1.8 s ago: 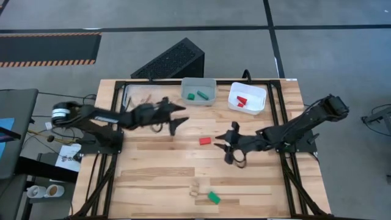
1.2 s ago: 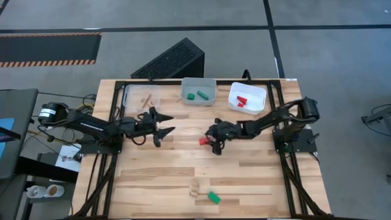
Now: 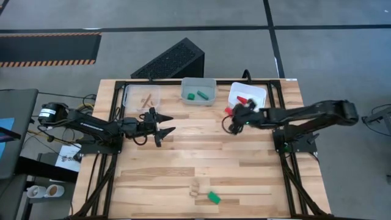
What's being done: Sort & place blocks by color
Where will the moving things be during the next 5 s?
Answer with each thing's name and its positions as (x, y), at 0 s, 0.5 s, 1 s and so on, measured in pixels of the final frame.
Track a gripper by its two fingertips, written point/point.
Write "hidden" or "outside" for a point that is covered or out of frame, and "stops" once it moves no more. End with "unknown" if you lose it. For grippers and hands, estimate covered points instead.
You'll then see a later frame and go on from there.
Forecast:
red rectangular block: (230, 111) hidden hidden (254, 105) stops
robot's left gripper: (174, 119)/(176, 127) (174, 119)/(176, 127) (174, 119)/(176, 127) (174, 119)/(176, 127) (174, 119)/(176, 127) (174, 120)/(176, 128) (174, 120)/(176, 128) (174, 123)/(176, 130) (174, 132)/(175, 140) (173, 136)/(174, 145) (173, 136)/(174, 145)
robot's right gripper: (228, 117)/(231, 112) (247, 102)/(253, 99) (248, 102)/(256, 98) (224, 136)/(227, 129) (217, 173)/(216, 164) (212, 193)/(212, 183) (212, 195)/(213, 186) (210, 191)/(212, 182) (211, 198)/(213, 190) (211, 203)/(213, 195) (210, 198)/(213, 189)

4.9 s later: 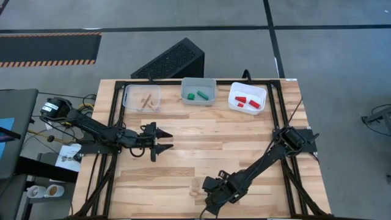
robot's left gripper: (173, 136)/(174, 145) (173, 137)/(174, 145) (173, 136)/(174, 145) (173, 136)/(174, 144) (173, 137)/(174, 145) (172, 137)/(173, 145) (172, 146)/(171, 156) (186, 159)/(184, 170) (199, 172)/(196, 182) (199, 180)/(197, 189) (198, 181)/(197, 186)
robot's right gripper: (211, 198)/(214, 189) (210, 201)/(214, 192) (213, 194)/(215, 189) (198, 149)/(200, 144) (192, 97)/(194, 92) (194, 91)/(198, 84) (199, 112)/(201, 104) (209, 126)/(212, 118) (216, 151)/(217, 143) (218, 159)/(219, 150) (218, 156)/(219, 148)

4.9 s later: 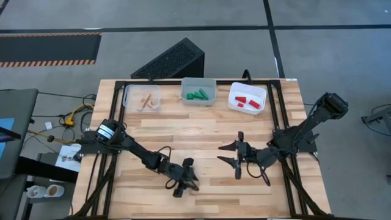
natural wooden block: (195, 187) (192, 170) (165, 121) (138, 101) stops
robot's left gripper: (198, 181)/(196, 188) (198, 175)/(198, 176) (167, 117)/(167, 118) (138, 99)/(139, 100) (135, 99)/(141, 100) (150, 102)/(151, 106) (152, 121)/(152, 121) (153, 124)/(153, 124) (154, 124)/(154, 124) (150, 122)/(150, 122) (149, 122)/(149, 122)
robot's right gripper: (218, 157)/(219, 148) (218, 157)/(219, 148) (219, 160)/(220, 151) (216, 152)/(217, 144) (213, 155)/(215, 147) (213, 159)/(212, 150) (220, 146)/(219, 140) (225, 138)/(225, 133) (236, 122)/(237, 119) (244, 121)/(244, 117) (249, 119)/(249, 116)

